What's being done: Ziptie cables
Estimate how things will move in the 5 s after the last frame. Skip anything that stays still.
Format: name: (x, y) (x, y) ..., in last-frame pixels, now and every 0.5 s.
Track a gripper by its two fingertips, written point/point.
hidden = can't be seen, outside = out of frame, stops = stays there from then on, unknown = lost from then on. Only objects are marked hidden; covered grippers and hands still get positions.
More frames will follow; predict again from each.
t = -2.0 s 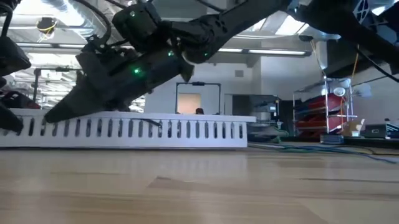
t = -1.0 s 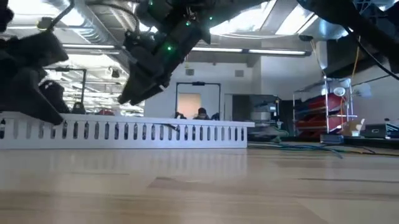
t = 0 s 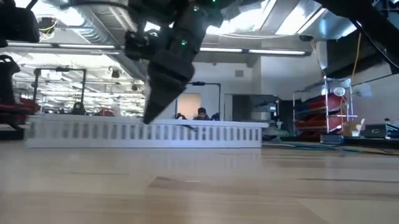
white slotted cable duct: (144, 133) (167, 134) (160, 134) stops
white duct cover: (153, 121) (178, 122) (171, 122) (170, 122) (169, 122) (169, 122) (169, 121) (169, 121) (170, 121) (160, 121) (158, 121)
black zip tie: (190, 128) (208, 128) (201, 128) stops
bundle of colored cables: (280, 145) (293, 146) (287, 145) stops
left gripper: (20, 129)/(15, 116) (29, 123)/(30, 118) (47, 123)/(58, 118) (47, 128)/(53, 122) (52, 130)/(56, 124) (58, 133)/(59, 127) (64, 136)/(62, 129) (63, 136)/(61, 130) stops
right gripper: (146, 123)/(147, 120) (165, 130)/(166, 126) (156, 131)/(158, 126) (154, 131)/(156, 126) (147, 117)/(151, 115) (140, 103)/(147, 105) (133, 90)/(142, 95) (134, 122)/(139, 119) (132, 125)/(136, 122) (119, 124)/(123, 121) (117, 124)/(122, 120)

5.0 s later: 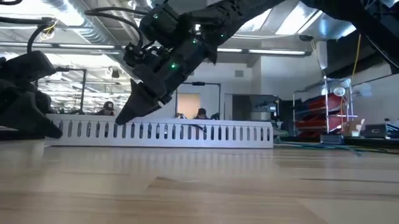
black zip tie: (199, 128) (202, 125) (203, 124) (202, 123) (201, 125) (202, 128) (204, 128) stops
bundle of colored cables: (287, 145) (291, 145) (293, 146) (291, 146) (291, 146) (292, 146) (294, 146) stops
left gripper: (60, 137)/(58, 131) (55, 129)/(55, 123) (51, 125)/(53, 118) (50, 123)/(53, 117) (34, 126)/(42, 118) (24, 122)/(33, 114) (52, 86)/(42, 84) (81, 50)/(51, 55) (94, 44)/(62, 54) (103, 43)/(72, 59) (104, 45)/(73, 63)
right gripper: (117, 124)/(122, 120) (145, 88)/(150, 91) (155, 75)/(160, 81) (139, 98)/(143, 101) (143, 109)/(147, 111) (160, 111)/(167, 114) (206, 88)/(224, 98) (253, 65)/(280, 82) (278, 58)/(305, 82) (298, 54)/(321, 86) (307, 52)/(328, 85)

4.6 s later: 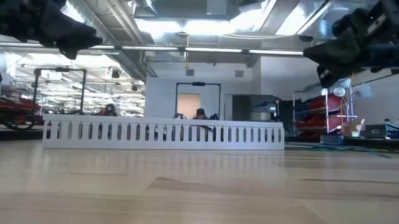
left gripper: (102, 41)/(72, 59) (105, 46)/(74, 64) (107, 51)/(75, 69) (109, 56)/(76, 75) stops
right gripper: (303, 53)/(325, 87) (309, 51)/(329, 85) (314, 50)/(332, 83) (320, 48)/(335, 81) (319, 51)/(336, 83) stops

